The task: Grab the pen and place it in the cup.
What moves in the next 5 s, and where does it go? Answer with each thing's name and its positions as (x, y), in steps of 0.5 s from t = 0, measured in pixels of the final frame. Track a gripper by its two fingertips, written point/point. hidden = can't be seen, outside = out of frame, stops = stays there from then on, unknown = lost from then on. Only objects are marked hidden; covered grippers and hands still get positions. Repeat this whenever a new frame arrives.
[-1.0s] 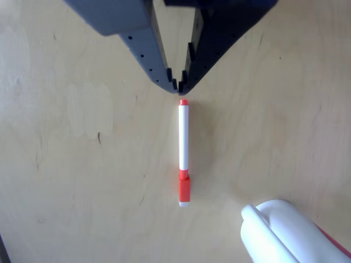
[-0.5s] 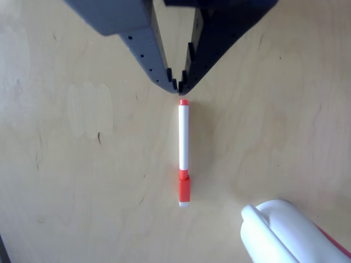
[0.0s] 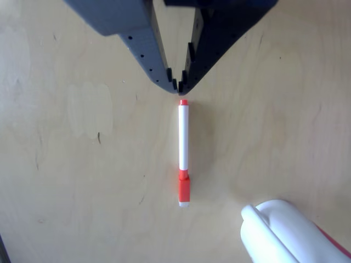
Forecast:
white marker pen with red cap: (184, 153) (184, 153) (184, 151) (184, 149) (183, 138) (169, 115) (155, 96) (165, 102) (179, 111) (160, 117) (154, 119)
dark two-finger gripper: (177, 93)/(180, 95) (177, 93)/(180, 95) (177, 93)/(180, 95) (177, 93)/(180, 95) (177, 93)/(180, 95) (177, 93)/(180, 95) (177, 93)/(180, 95) (146, 97)/(180, 95) stops

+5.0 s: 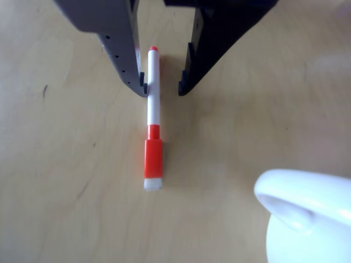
white marker pen with red cap: (154, 119) (155, 115) (175, 113) stops
dark two-finger gripper: (146, 97)/(180, 95) (148, 97)/(180, 95) (167, 95)/(181, 95) stops

